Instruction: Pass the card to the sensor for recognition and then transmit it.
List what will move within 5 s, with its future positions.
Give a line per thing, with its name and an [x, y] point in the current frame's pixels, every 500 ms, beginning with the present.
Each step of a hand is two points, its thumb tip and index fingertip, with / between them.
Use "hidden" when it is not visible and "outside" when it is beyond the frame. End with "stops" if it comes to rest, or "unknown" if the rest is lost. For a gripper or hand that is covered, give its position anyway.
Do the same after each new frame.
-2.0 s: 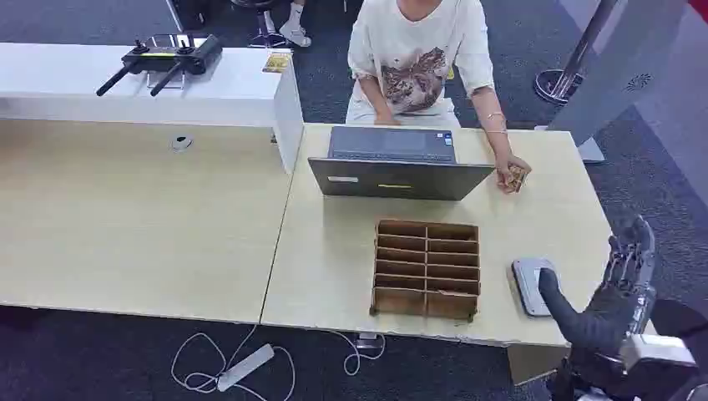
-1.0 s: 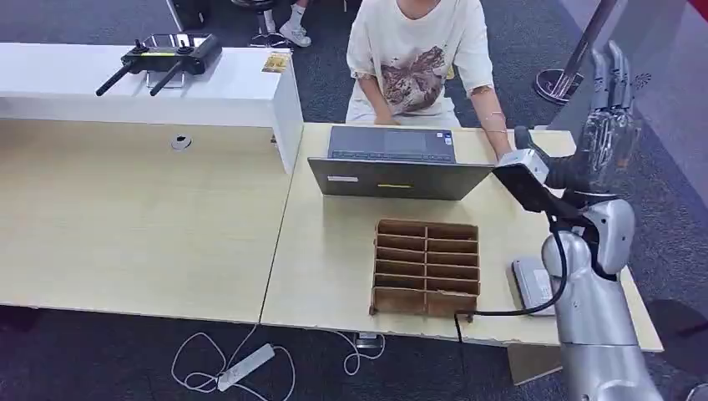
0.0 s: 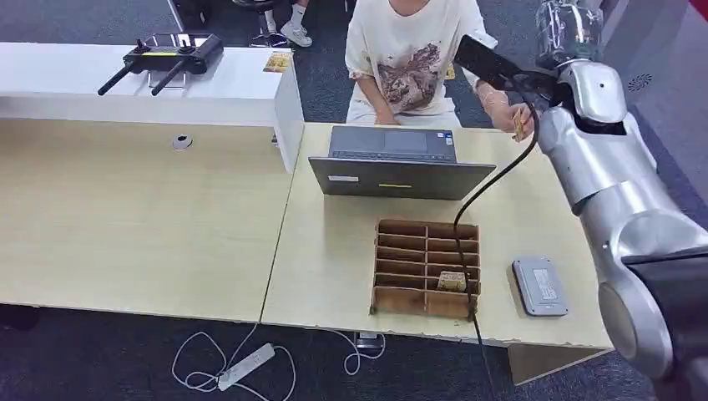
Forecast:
yellow printed card: [520, 125] [515, 68] [517, 62] [522, 55] [527, 48] [533, 43] [539, 38] [527, 49] [536, 62] [550, 86] [582, 121]
right robot hand: [503, 69]/[543, 9] [507, 69]/[544, 4] [511, 66]/[542, 8] [518, 59]/[538, 17] [525, 52]/[534, 27] [531, 47]/[539, 26] [535, 41]/[545, 21] [533, 45]/[546, 32] [546, 59]/[565, 46] [560, 83]/[579, 71] [594, 120]/[613, 109]
person's hand: [515, 126]/[521, 114] [505, 64]/[510, 45] [502, 60]/[508, 48] [500, 58]/[506, 48] [498, 57]/[504, 49] [437, 26]/[437, 18] [404, 7]/[400, 1] [389, 53]/[384, 54] outside outside outside

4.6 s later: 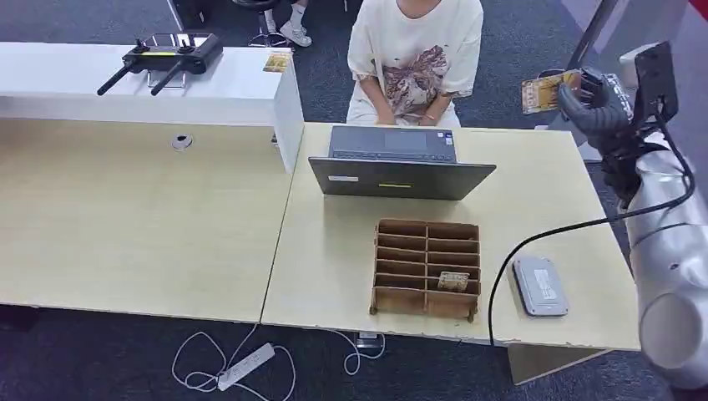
yellow printed card: [552, 91] [590, 129] [627, 167] [638, 199] [627, 232] [608, 246] [598, 251] [581, 266] [570, 277] [544, 282] [516, 278]
gray card reader: [540, 287] [540, 287] [541, 288] [541, 288] [541, 288] [541, 288] [541, 288] [541, 288] [541, 288] [541, 287] [514, 285]
right robot hand: [563, 89]/[582, 76] [601, 128]/[621, 117] [640, 167]/[660, 157] [650, 196]/[669, 187] [637, 229]/[655, 220] [618, 245]/[635, 233] [607, 248]/[623, 236] [590, 261]/[604, 250] [580, 274]/[592, 261] [553, 279]/[565, 266] [522, 273]/[535, 261]

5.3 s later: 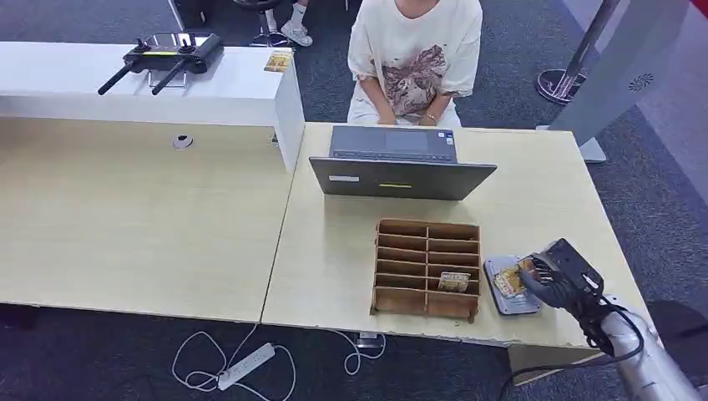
yellow printed card: [514, 277] [528, 264] [546, 216] [565, 175] [581, 152] [569, 142] [554, 131] [536, 120] [513, 96] [491, 61] [480, 45]
right robot hand: [521, 273]/[533, 260] [535, 261]/[550, 250] [554, 215]/[568, 205] [573, 175]/[586, 165] [587, 153]/[599, 142] [572, 143]/[584, 131] [555, 132]/[564, 119] [537, 121]/[543, 108] [514, 96]/[520, 81] [492, 64]/[500, 43] [480, 49]/[487, 25]

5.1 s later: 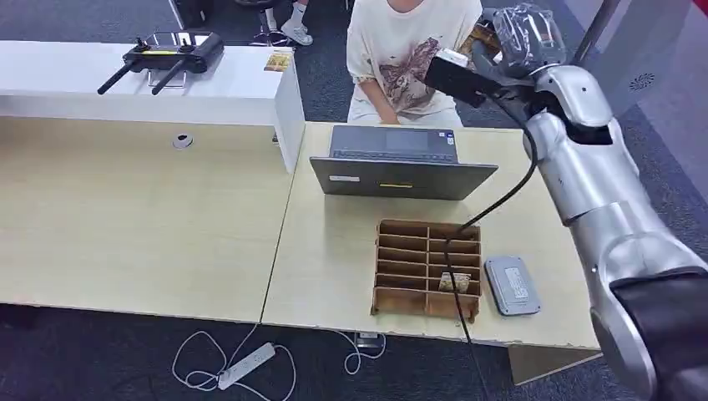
yellow printed card: [478, 42] [465, 49] [462, 54] [463, 57] [473, 84] [505, 159] [511, 160] [515, 162] hidden hidden hidden
right robot hand: [478, 47]/[485, 22] [463, 56]/[466, 29] [456, 61]/[454, 29] [448, 58]/[464, 13] [467, 53]/[521, 8] [515, 79]/[570, 49] [541, 127]/[577, 96] [565, 201]/[588, 161] [570, 339]/[613, 269] [526, 313]/[621, 273] [498, 316]/[561, 264]
person's hand: outside [449, 63]/[458, 57] [451, 64]/[460, 57] [454, 66]/[465, 60] [466, 93]/[479, 88] [501, 163]/[515, 162] [504, 165]/[531, 160] [506, 167]/[542, 159] stops

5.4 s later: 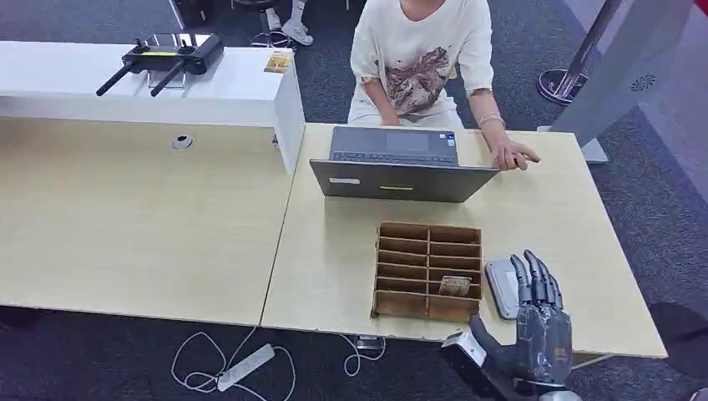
right robot hand: [475, 319]/[513, 257] [472, 308]/[508, 247] [471, 292]/[493, 245] [471, 304]/[500, 250] [468, 300]/[487, 254] [456, 284]/[467, 247] [447, 274]/[455, 238] [445, 273]/[454, 235] [444, 278]/[454, 236] [450, 285]/[463, 242] [461, 294]/[476, 253]

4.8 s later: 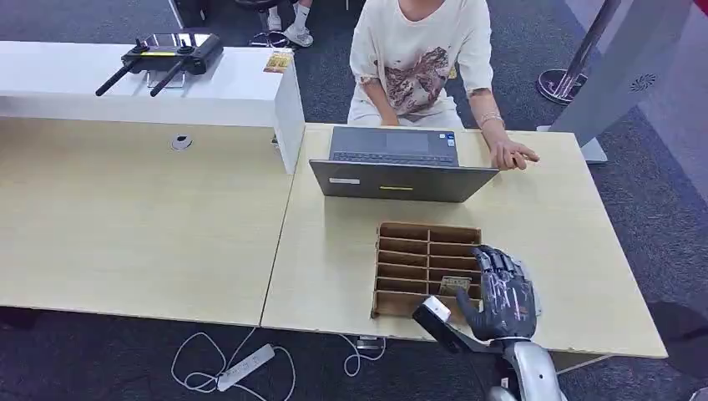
right robot hand: [460, 291]/[475, 250] [462, 298]/[477, 256] [464, 305]/[480, 262] [460, 305]/[472, 266] [450, 309]/[460, 270] [444, 311]/[452, 271] [439, 311]/[447, 273] [436, 310]/[445, 273] [438, 315]/[445, 276] [443, 317]/[450, 277] [448, 315]/[456, 274]

